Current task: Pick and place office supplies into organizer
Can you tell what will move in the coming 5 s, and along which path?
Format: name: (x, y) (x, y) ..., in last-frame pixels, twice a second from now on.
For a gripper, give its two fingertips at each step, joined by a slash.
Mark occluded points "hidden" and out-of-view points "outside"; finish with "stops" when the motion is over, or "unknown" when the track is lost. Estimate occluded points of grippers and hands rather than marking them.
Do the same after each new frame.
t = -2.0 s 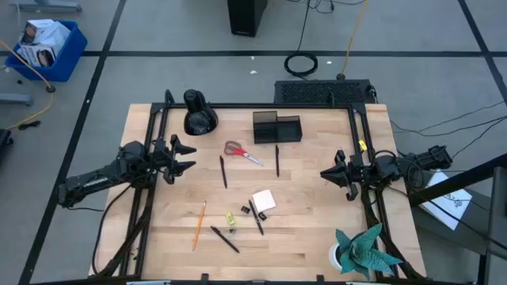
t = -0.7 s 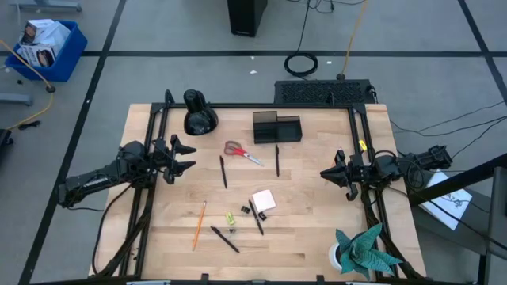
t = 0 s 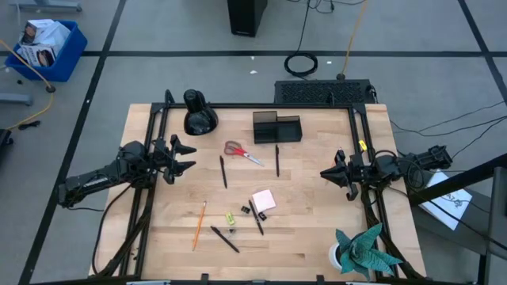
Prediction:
robot's left gripper: (197, 151)/(196, 163) (197, 151)/(194, 161) (189, 135)/(183, 135) (192, 138)/(185, 139) (191, 144)/(190, 144) (193, 143)/(192, 143) (192, 139)/(191, 139) (193, 143)/(192, 143) stops
robot's right gripper: (319, 177)/(319, 176) (321, 162)/(321, 162) (322, 154)/(322, 154) (325, 147)/(324, 147) (322, 155)/(322, 155) (324, 156)/(324, 156) (326, 158)/(326, 158) (330, 159)/(330, 159) (332, 148)/(332, 148) (330, 154)/(338, 156) (332, 148)/(340, 151)

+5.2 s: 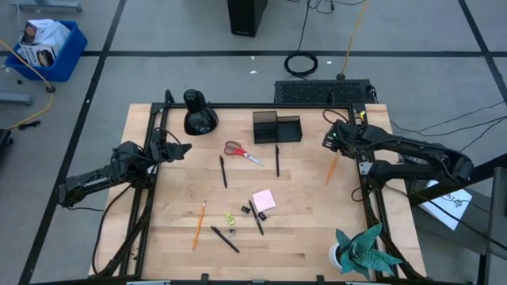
orange pencil: (334, 166) (334, 166) (334, 166) (334, 166) (334, 166) (335, 166) (332, 164) (323, 158) stops
robot's right gripper: (334, 149)/(342, 152) (334, 148)/(341, 151) (336, 149)/(344, 152) (337, 150)/(342, 151) (339, 149)/(341, 150) (339, 149)/(340, 150) (334, 145)/(334, 145) (323, 133)/(323, 133) (317, 130)/(318, 130) (306, 128)/(312, 127) (312, 136)/(320, 136)

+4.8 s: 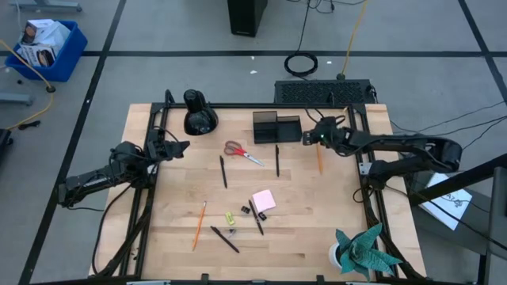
robot's right gripper: (310, 132)/(318, 131) (311, 137)/(320, 137) (311, 137)/(320, 137) (313, 138)/(318, 138) (314, 140)/(314, 140) (311, 138)/(311, 138) (311, 135)/(311, 135) (300, 140)/(306, 140) (301, 144)/(307, 144) (309, 141)/(314, 140) (307, 139)/(313, 138)

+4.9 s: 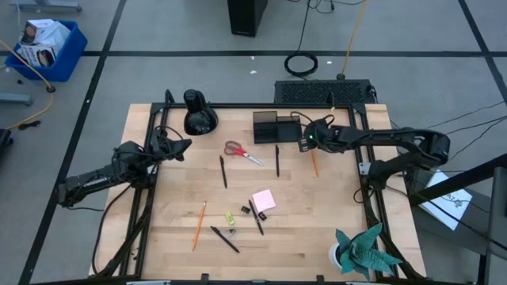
robot's right gripper: (309, 138)/(314, 137) (307, 141)/(313, 139) (307, 138)/(312, 136) (306, 143)/(311, 142) (314, 148)/(315, 148) (314, 145)/(314, 145) (314, 140)/(314, 140) (306, 153)/(306, 153) (306, 164)/(313, 161) (303, 166)/(312, 163) (311, 162)/(319, 159)

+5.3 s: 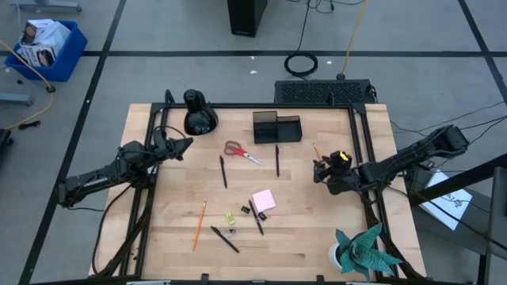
orange pencil: (322, 163) (322, 163) (322, 163) (322, 163) (322, 162) (320, 164) (316, 166) (309, 166) (298, 166) (283, 164) (276, 161)
robot's left gripper: (194, 140)/(194, 139) (195, 142)/(195, 141) (195, 141)/(195, 141) (195, 141)/(195, 141) (195, 140)/(194, 140) (195, 141)/(195, 141) (195, 140)/(194, 140) (195, 140)/(194, 139) (197, 146)/(195, 143) (202, 143)/(199, 144) (220, 136)/(219, 136)
robot's right gripper: (314, 160)/(322, 157) (319, 156)/(326, 154) (317, 159)/(324, 156) (317, 158)/(323, 155) (319, 156)/(320, 156) (315, 157)/(316, 157) (311, 155)/(311, 155) (302, 156)/(302, 156) (287, 158)/(287, 157) (275, 156)/(275, 155) (268, 153)/(268, 152)

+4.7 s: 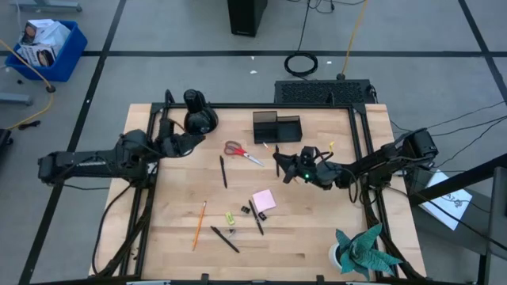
orange pencil: (280, 163) (273, 159) (271, 156) (271, 156) (271, 155) (271, 155) (271, 155) (272, 155) (270, 152) (266, 133) (257, 110)
robot's left gripper: (208, 137)/(206, 138) (223, 131)/(222, 131) (240, 133)/(240, 134) (243, 135)/(244, 136) (251, 133)/(250, 134) (257, 136)/(257, 137) (262, 138)/(262, 138) (262, 138)/(262, 138) (260, 132)/(260, 133) (254, 114)/(254, 115) (245, 97)/(246, 97)
robot's right gripper: (273, 154)/(274, 154) (266, 150)/(266, 150) (263, 147)/(264, 147) (264, 147)/(264, 147) (264, 146)/(264, 146) (264, 145)/(264, 145) (263, 146)/(263, 146) (263, 146)/(263, 146) (263, 147)/(264, 145) (287, 144)/(287, 142) (296, 145)/(296, 144)

